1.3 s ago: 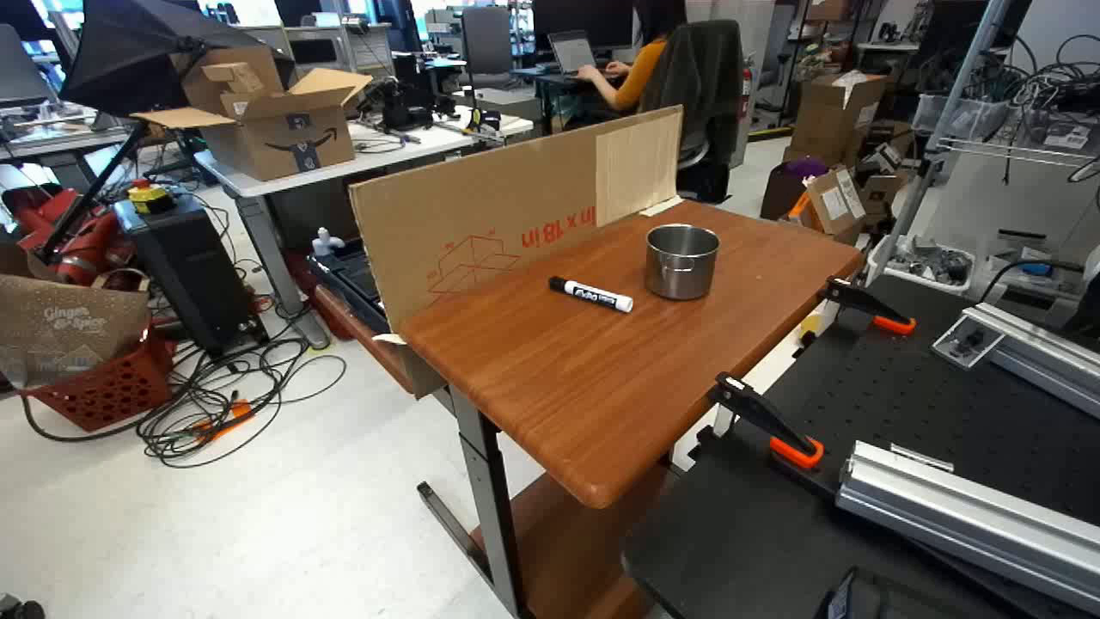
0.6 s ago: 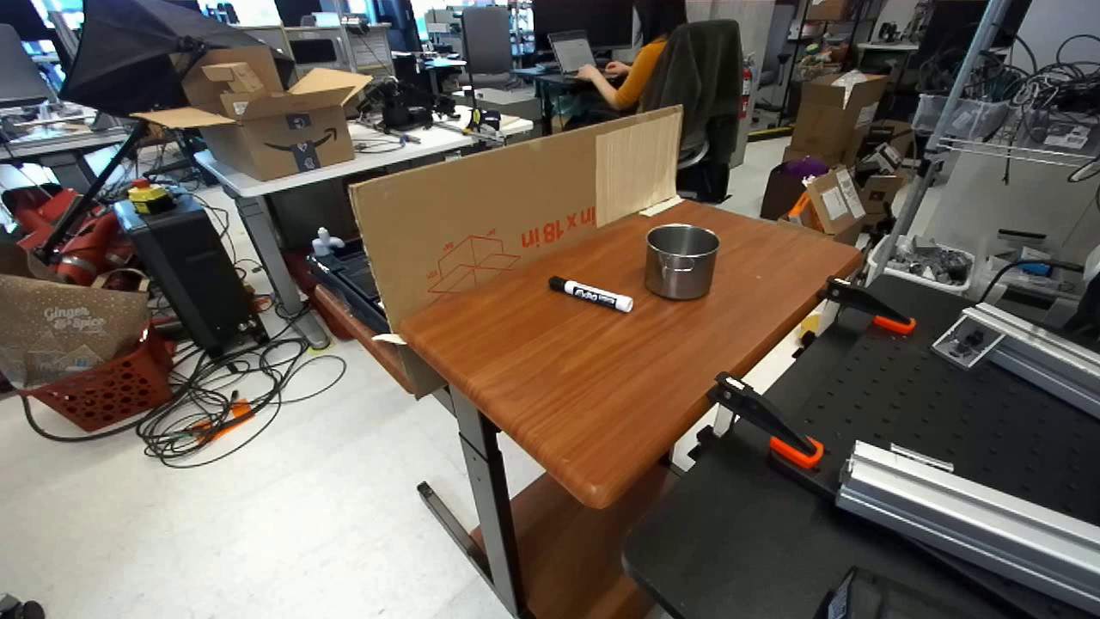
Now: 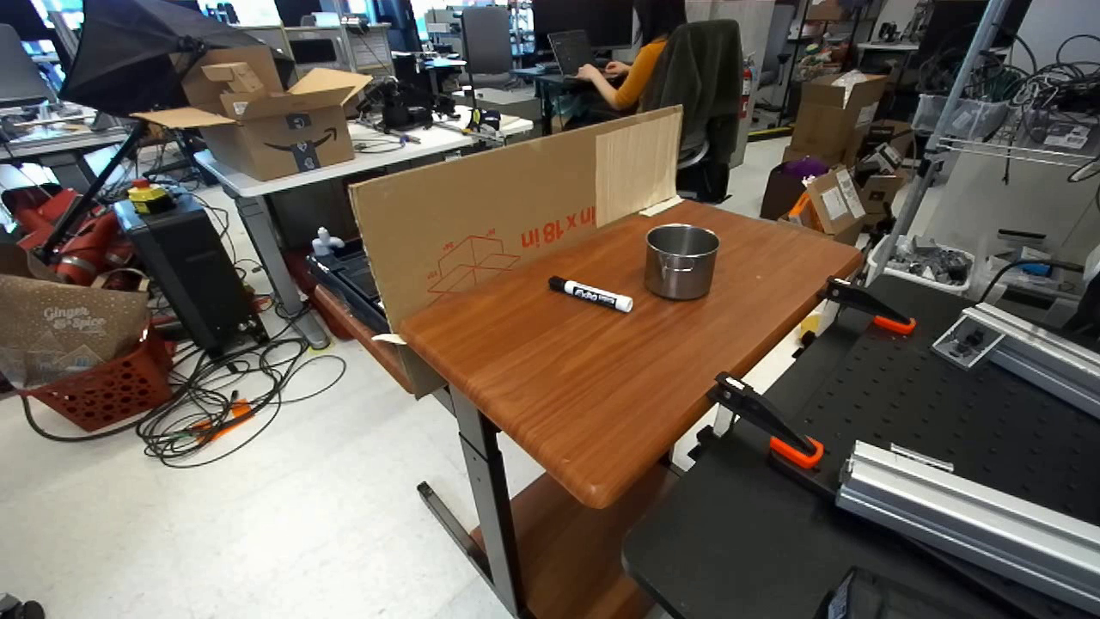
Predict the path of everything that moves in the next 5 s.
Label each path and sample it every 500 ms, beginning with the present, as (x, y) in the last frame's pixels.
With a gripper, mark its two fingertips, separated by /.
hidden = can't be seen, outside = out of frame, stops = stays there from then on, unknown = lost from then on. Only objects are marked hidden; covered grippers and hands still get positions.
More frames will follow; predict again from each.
white marker with black cap: (591, 294) (591, 294) (591, 294) (591, 294) (591, 294) (591, 294) (591, 294) (586, 297) (585, 297) (585, 273) (586, 244)
gripper: outside (688, 75)/(605, 80) (622, 126)/(554, 136) (606, 186)/(546, 202) (599, 227)/(544, 246) (588, 259)/(536, 280) (581, 281)/(535, 301) (564, 284)/(547, 291) (560, 284)/(548, 289) (552, 276)/(539, 281) (555, 229)/(540, 233)

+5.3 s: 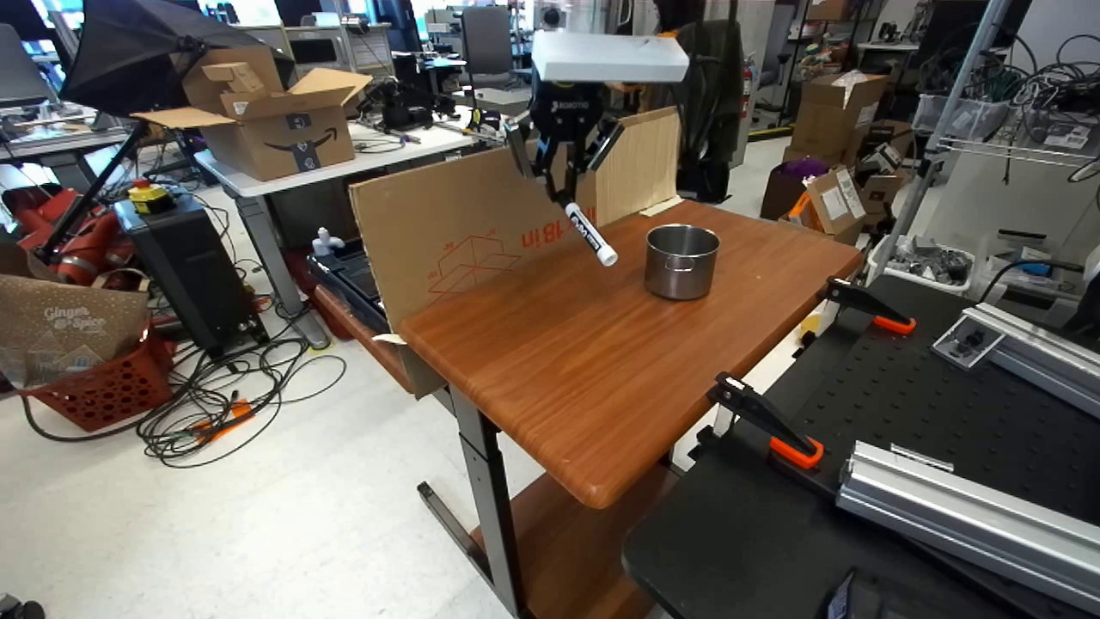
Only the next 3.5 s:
white marker with black cap: (586, 229) (628, 198) (656, 181) (663, 193) (667, 211) (670, 229) (671, 244) (672, 246)
gripper: (567, 201)/(552, 203) (617, 163)/(601, 163) (651, 134)/(636, 134) (655, 155)/(640, 154) (663, 182)/(648, 182) (665, 198)/(650, 198) (675, 204)/(637, 206) (686, 202)/(622, 203)

